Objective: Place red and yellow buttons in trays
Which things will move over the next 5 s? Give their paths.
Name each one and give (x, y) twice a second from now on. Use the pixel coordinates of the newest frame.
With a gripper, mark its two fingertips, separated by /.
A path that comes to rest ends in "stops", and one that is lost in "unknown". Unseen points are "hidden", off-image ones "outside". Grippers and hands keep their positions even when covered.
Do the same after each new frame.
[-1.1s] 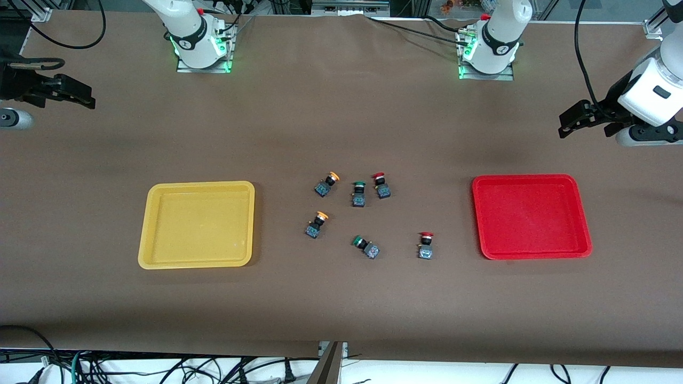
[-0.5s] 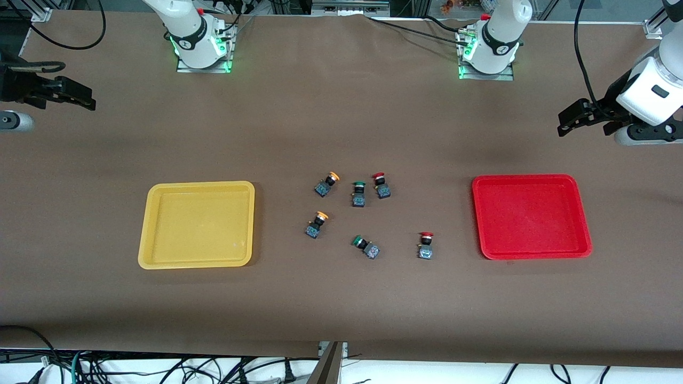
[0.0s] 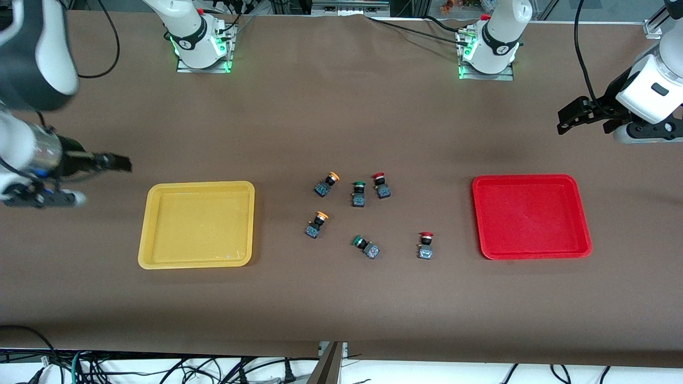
yellow-capped button: (316, 224) (316, 224) (316, 224) (316, 224) (311, 226) (248, 225) (182, 222) (180, 220) hidden (193, 222) (193, 222)
red-capped button: (426, 245) (426, 245) (426, 245) (426, 245) hidden hidden hidden (503, 223) (501, 215) stops
robot's left gripper: (559, 131)/(601, 129) (539, 149)/(578, 149) (465, 226)/(499, 225) (427, 256)/(457, 254) (401, 243)/(428, 244) (408, 244)/(426, 244) (455, 242)/(468, 242) (507, 217)/(520, 219) (489, 212)/(513, 215) (413, 196)/(442, 191) (377, 189)/(404, 183)
robot's right gripper: (90, 167)/(128, 168) (208, 218)/(237, 229) (278, 228)/(301, 243) (298, 228)/(322, 240) (307, 233)/(318, 238) (224, 239)/(238, 241) (171, 228)/(183, 230) (178, 226)/(201, 230) (272, 209)/(298, 222) (308, 198)/(331, 213) (309, 189)/(332, 203)

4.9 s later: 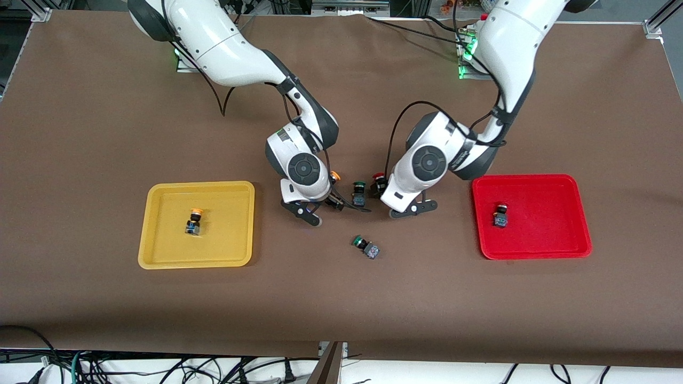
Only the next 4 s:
yellow-capped button: (327, 183) (327, 183) (324, 184) (279, 195) (234, 206) (219, 210) stops
red-capped button: (381, 186) (381, 186) hidden hidden hidden hidden (537, 217) stops
robot's left gripper: (379, 190)/(406, 184) (374, 187)/(401, 182) (372, 190)/(395, 185) (380, 191)/(391, 188) (456, 195)/(469, 193) (531, 206)/(545, 207) (531, 214)/(551, 218) (568, 193)/(609, 197) (571, 146)/(617, 148)
robot's right gripper: (311, 191)/(334, 205) (308, 185)/(330, 198) (315, 187)/(326, 193) (240, 212)/(252, 216) (207, 215)/(222, 219) (167, 211)/(199, 215) (88, 170)/(130, 173) (60, 120)/(106, 123) (59, 97)/(103, 100)

